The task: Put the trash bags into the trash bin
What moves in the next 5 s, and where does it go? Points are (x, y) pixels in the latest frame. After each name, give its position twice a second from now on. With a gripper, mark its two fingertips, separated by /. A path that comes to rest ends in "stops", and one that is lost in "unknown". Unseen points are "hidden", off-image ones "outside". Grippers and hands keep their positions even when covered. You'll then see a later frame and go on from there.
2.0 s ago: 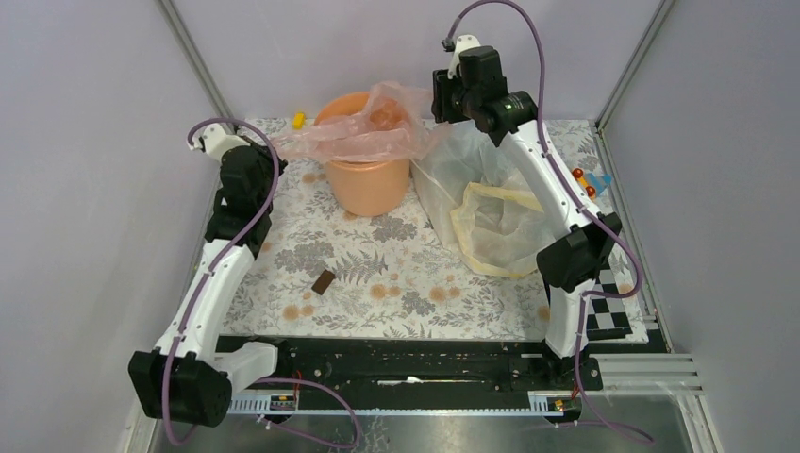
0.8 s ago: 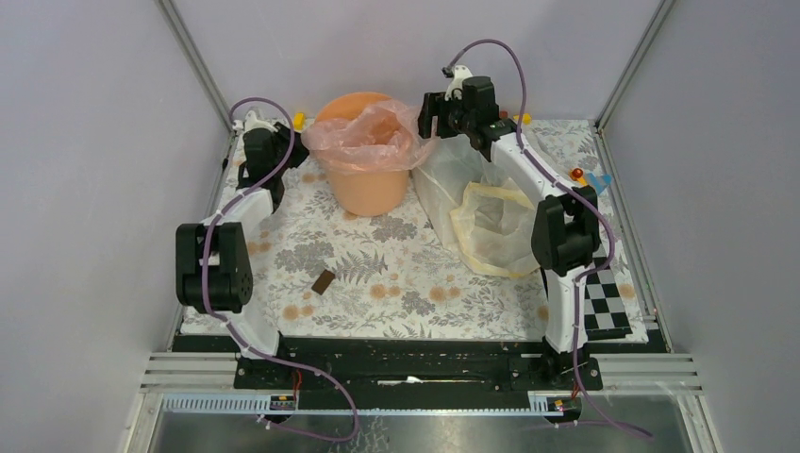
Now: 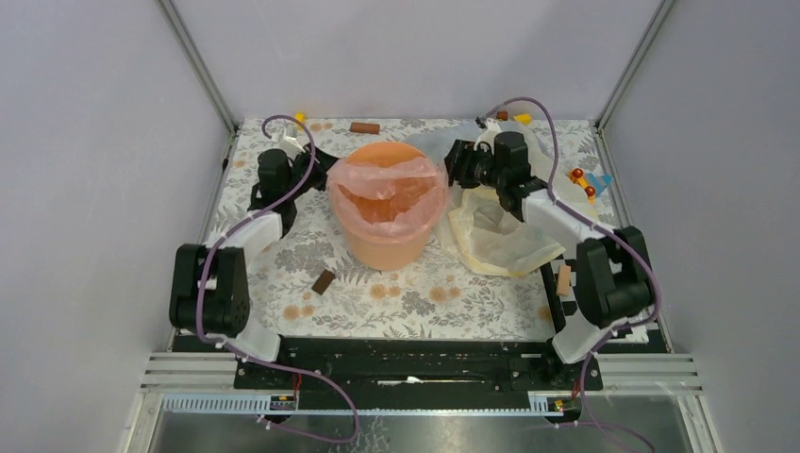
pink trash bag: (388, 198) (389, 219) (392, 219) (395, 220) (395, 221) (395, 222) (395, 223) (396, 223) (396, 223) (397, 220) (396, 216)
orange trash bin: (386, 205) (390, 229) stops
robot's left gripper: (354, 164)/(355, 162) (356, 183)/(356, 183) (355, 194)/(355, 194) stops
robot's right gripper: (427, 173)/(444, 174) (432, 202)/(448, 203) (445, 202)/(471, 201) (462, 204)/(491, 196) (454, 199)/(483, 187) (451, 241)/(479, 231) (456, 233)/(482, 215) (426, 175)/(439, 162) (402, 188)/(412, 173) (406, 180)/(406, 180) (420, 155)/(420, 155)

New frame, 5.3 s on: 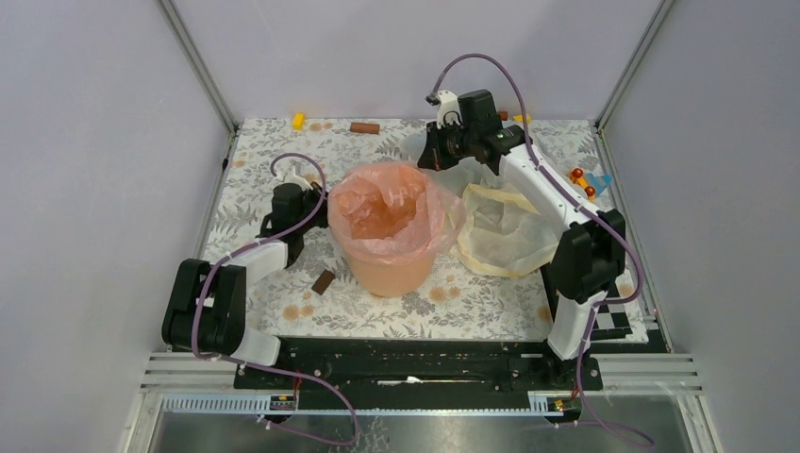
robot's left gripper: (351, 203)/(351, 203) (349, 209)/(349, 209) (346, 205)/(346, 205) (349, 215)/(349, 215) (349, 226)/(349, 226) (349, 236)/(349, 236) (322, 228)/(330, 221) (311, 220)/(323, 211) (322, 216)/(334, 208) (335, 218)/(346, 210) (338, 217)/(349, 210)
robot's right gripper: (419, 164)/(419, 164) (429, 160)/(444, 156) (454, 194)/(478, 188) (455, 238)/(455, 238) (442, 254)/(442, 254) (445, 252)/(446, 252) (456, 233)/(473, 232) (425, 183)/(425, 183) (382, 225)/(382, 225) (394, 249)/(394, 249) (400, 264)/(400, 264)

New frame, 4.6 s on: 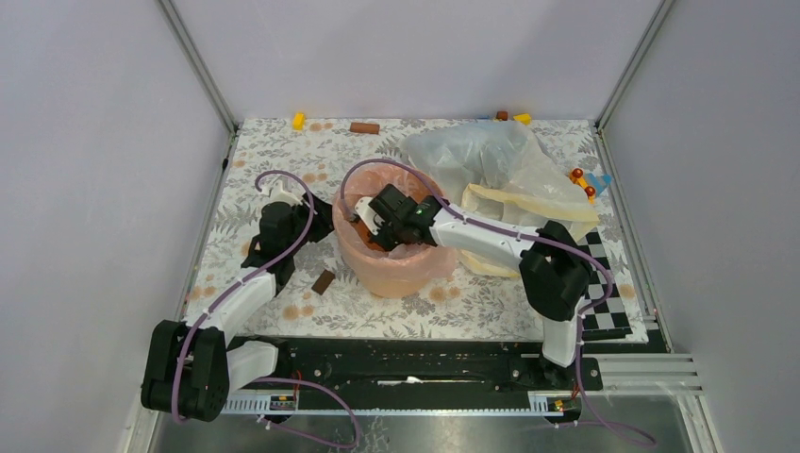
pink trash bag: (394, 223) (395, 221) (397, 218) (399, 217) (401, 216) (401, 216) (401, 216) (401, 216) (401, 216) (377, 192) (357, 162)
orange trash bin: (391, 229) (394, 228) (396, 226) (398, 224) (400, 224) (399, 224) (399, 224) (399, 224) (399, 224) (374, 200) (355, 173)
robot's left gripper: (335, 217)/(346, 209) (339, 218)/(349, 211) (341, 219)/(351, 212) (344, 219)/(354, 212) (346, 221)/(356, 214) (341, 220)/(353, 213) (310, 209)/(335, 195) (322, 183)/(355, 174) (336, 199)/(348, 198) (316, 184)/(316, 184) (294, 157)/(294, 157)
robot's right gripper: (395, 254)/(395, 254) (400, 265)/(400, 265) (402, 270)/(402, 270) (401, 260)/(401, 260) (399, 240)/(399, 240) (397, 217)/(397, 217) (409, 208)/(425, 194) (445, 189)/(478, 172) (454, 194)/(488, 178) (450, 194)/(484, 179) (450, 205)/(484, 191)

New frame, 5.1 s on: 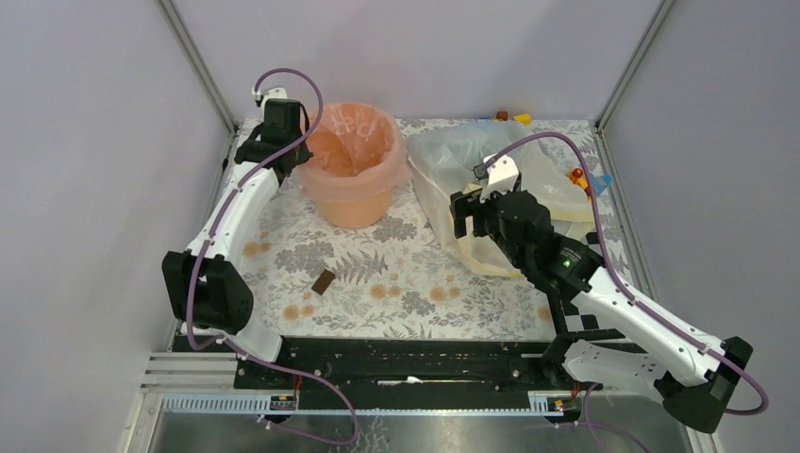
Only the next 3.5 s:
robot's left gripper: (293, 154)/(299, 152) (278, 147)/(314, 132) (286, 221)/(315, 207) (297, 245)/(323, 230) (288, 239)/(316, 224) (274, 231)/(306, 218) (280, 222)/(312, 217) (280, 217)/(313, 214)
robot's right gripper: (451, 205)/(487, 192) (462, 221)/(501, 206) (474, 240)/(511, 230) (495, 240)/(529, 242) (519, 225)/(554, 229) (526, 226)/(560, 230) (529, 219)/(563, 225) (528, 219)/(562, 225)

